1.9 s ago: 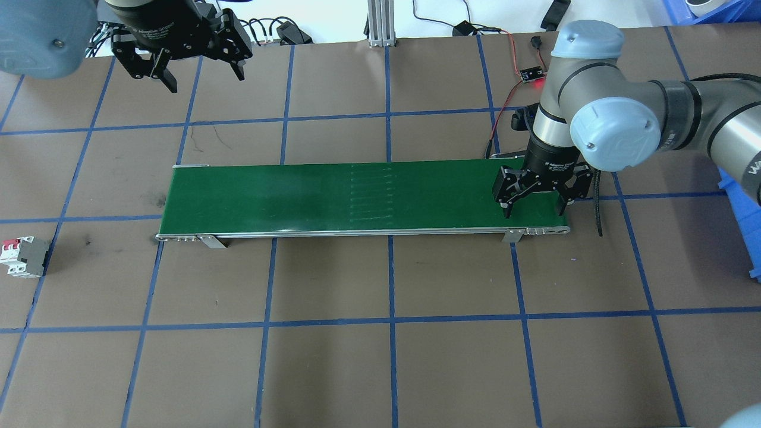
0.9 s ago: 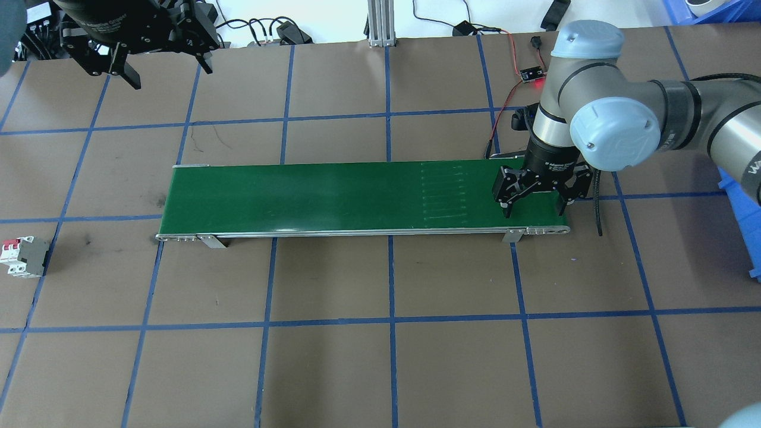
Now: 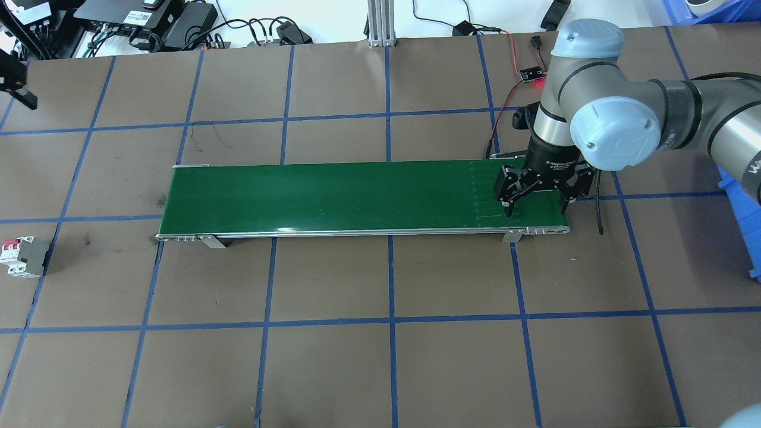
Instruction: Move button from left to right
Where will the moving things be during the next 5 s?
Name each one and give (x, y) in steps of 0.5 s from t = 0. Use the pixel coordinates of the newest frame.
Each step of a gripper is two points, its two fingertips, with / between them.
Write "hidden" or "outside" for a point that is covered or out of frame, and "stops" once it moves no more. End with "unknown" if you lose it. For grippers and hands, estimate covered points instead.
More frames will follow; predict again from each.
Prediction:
left gripper: (0, 137)/(34, 108) outside outside outside outside outside outside outside outside outside (69, 145)/(87, 128)
right gripper: (509, 215)/(562, 213) (518, 143)/(575, 139) (541, 101)/(611, 97) (545, 116)/(616, 111) (548, 119)/(619, 114) (546, 120)/(618, 116) (555, 123)/(628, 118) stops

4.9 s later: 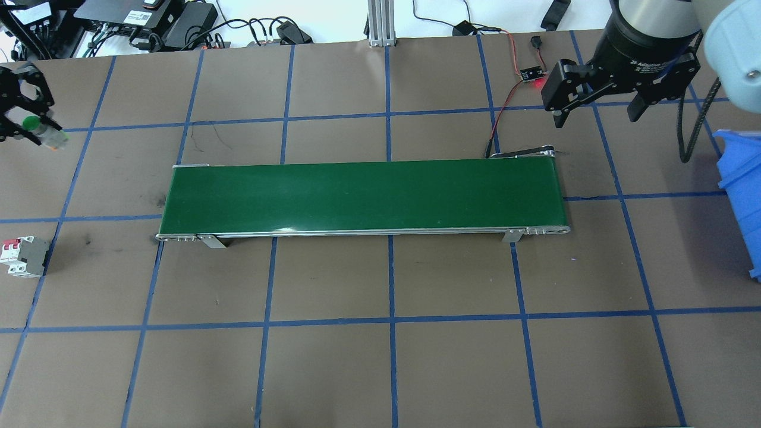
green-capped push button: (45, 133) (143, 135) (194, 157) (205, 178) (220, 183) (239, 187) (275, 187) (317, 186) (350, 185) (383, 184) (415, 184)
left gripper: (39, 144)/(59, 128) (142, 147)/(154, 128) (195, 166)/(200, 149) (203, 186)/(209, 167) (201, 197)/(209, 164) (199, 203)/(209, 161) (180, 191)/(206, 152) (149, 145)/(204, 119) (155, 93)/(226, 78) (178, 72)/(254, 62) (187, 71)/(262, 62)
right gripper: (559, 127)/(631, 121) (556, 130)/(630, 122) (556, 131)/(630, 124) (556, 131)/(630, 124) (556, 132)/(629, 124) (553, 133)/(625, 126) (527, 149)/(591, 145) (489, 168)/(542, 168) (471, 168)/(520, 170) (460, 164)/(508, 171) (442, 159)/(489, 171)

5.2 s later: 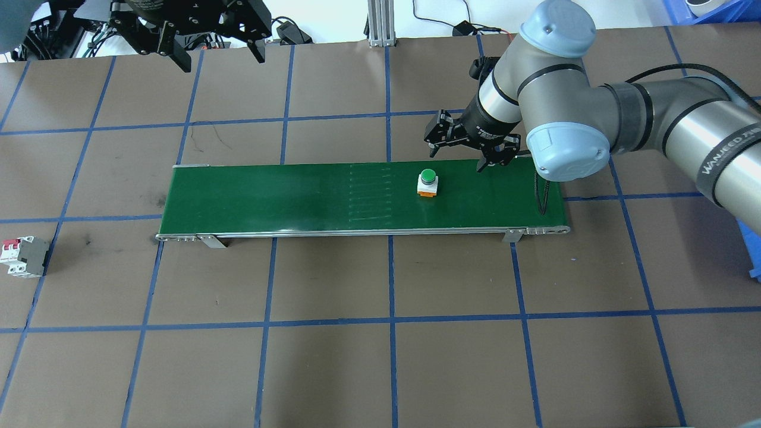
green-capped push button: (428, 183) (458, 182) (503, 177) (561, 152) hidden hidden hidden hidden hidden hidden hidden
right gripper: (430, 157)/(478, 171) (438, 173)/(482, 182) (491, 176)/(516, 177) (548, 152)/(574, 149) outside outside outside outside outside (736, 159)/(760, 148) (601, 143)/(672, 129)

